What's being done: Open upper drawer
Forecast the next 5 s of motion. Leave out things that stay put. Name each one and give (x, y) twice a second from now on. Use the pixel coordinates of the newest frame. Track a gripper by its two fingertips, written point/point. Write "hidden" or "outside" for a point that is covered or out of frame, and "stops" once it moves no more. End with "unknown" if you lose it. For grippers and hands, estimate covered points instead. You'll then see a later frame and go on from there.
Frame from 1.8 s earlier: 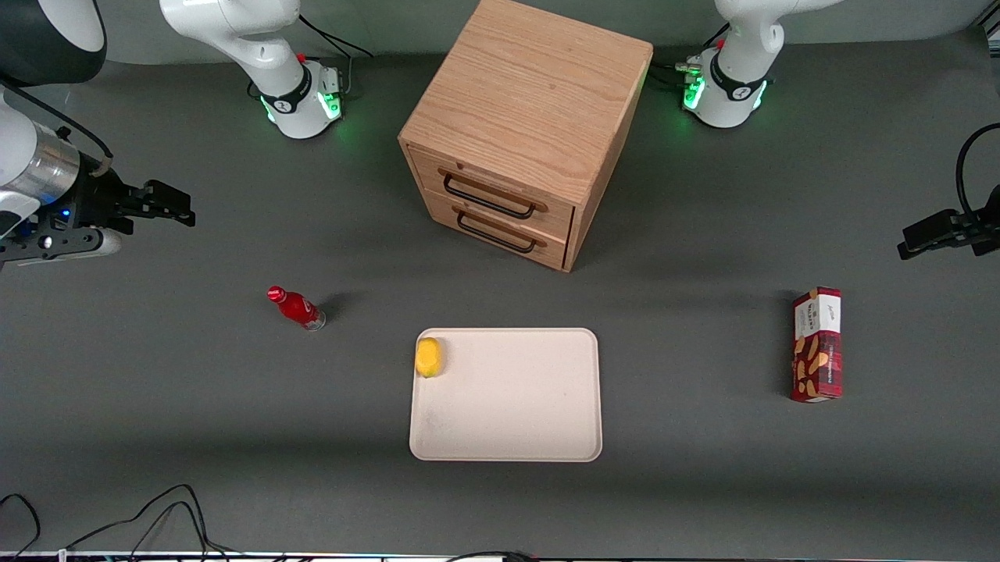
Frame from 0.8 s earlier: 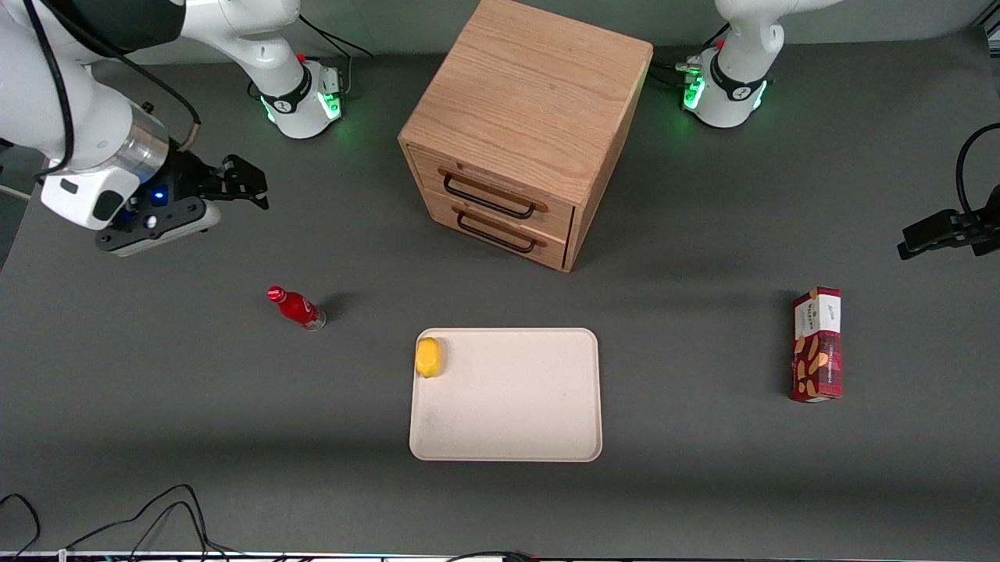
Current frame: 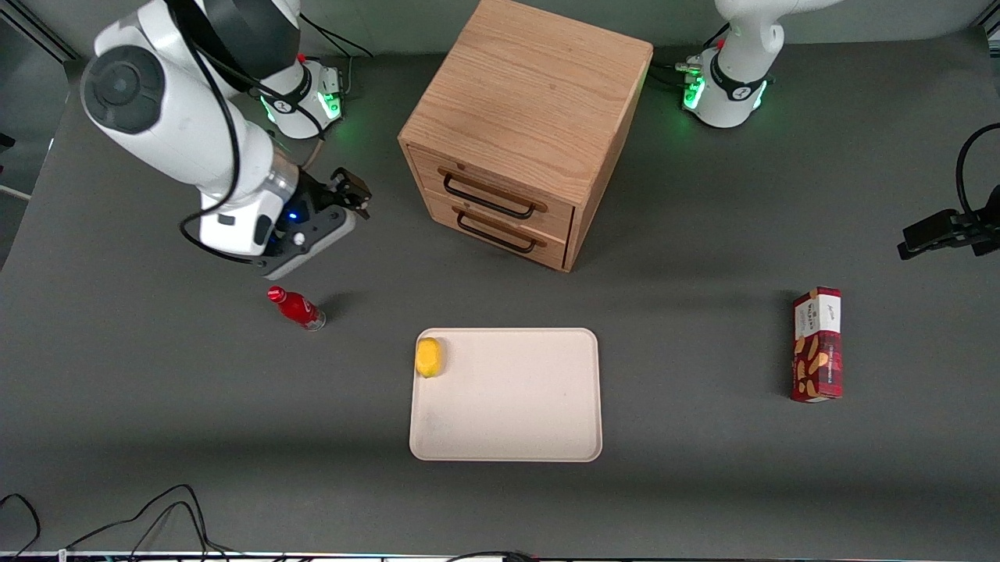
gripper: (317, 249)/(365, 216) (373, 252)/(410, 209) (420, 243)/(446, 196) (441, 237)/(461, 188) (457, 238)/(474, 189) (470, 237)/(485, 188) (473, 237)/(487, 189) (476, 240)/(490, 193) (474, 245)/(488, 197) (477, 250)/(490, 203) (478, 253)/(491, 207)

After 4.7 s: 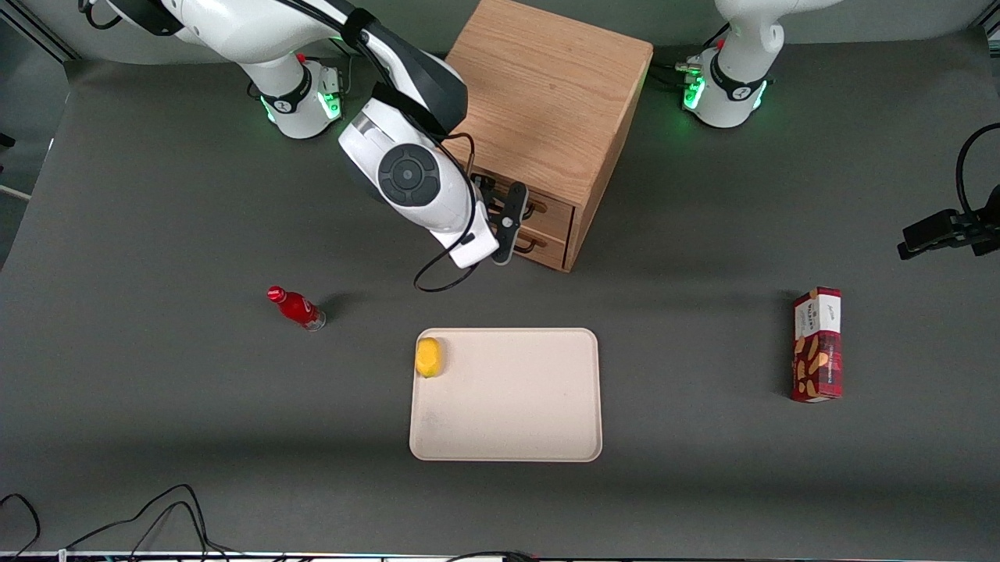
upper wooden drawer: (520, 128) (519, 131) (517, 136) (515, 140) (511, 147) (508, 155) (504, 163) (500, 172) (496, 180) (493, 188) (489, 194)
gripper: (478, 251)/(491, 204) (475, 260)/(489, 214) (472, 266)/(486, 221) (473, 272)/(487, 226) (468, 280)/(482, 234) (466, 289)/(480, 243) (461, 298)/(475, 252) (454, 306)/(468, 259) (451, 311)/(465, 264) (445, 321)/(459, 275) (440, 329)/(455, 282)

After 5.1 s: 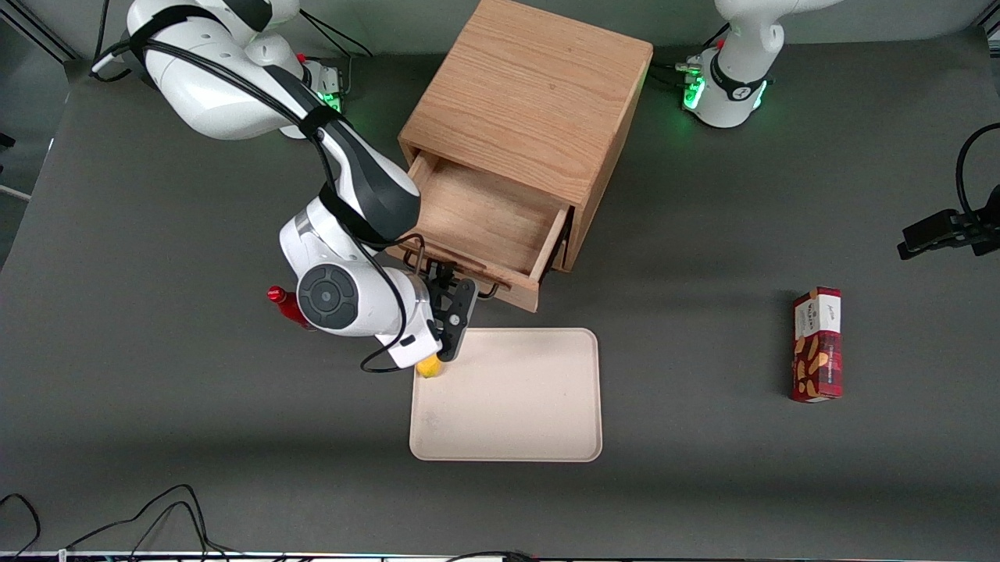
upper wooden drawer: (489, 195) (486, 199) (483, 209) (479, 218) (474, 228) (467, 242) (464, 247) stops
gripper: (440, 329)/(455, 282) (439, 335)/(454, 288) (431, 342)/(446, 295) (425, 351)/(442, 303) (421, 362)/(438, 314) (402, 378)/(422, 330) (399, 386)/(420, 338) (399, 391)/(420, 342) (392, 394)/(415, 345) (355, 359)/(380, 304) (255, 289)/(298, 241)

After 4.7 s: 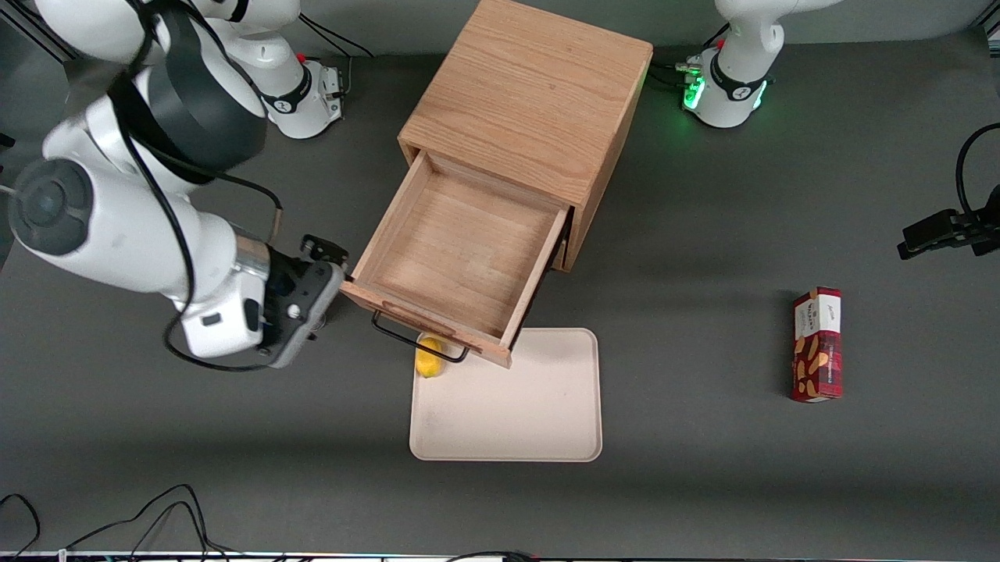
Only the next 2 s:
gripper: (312, 333)/(348, 281) (206, 242)/(255, 200) (154, 185)/(211, 157) (105, 206)/(159, 192) (142, 221)/(200, 210)

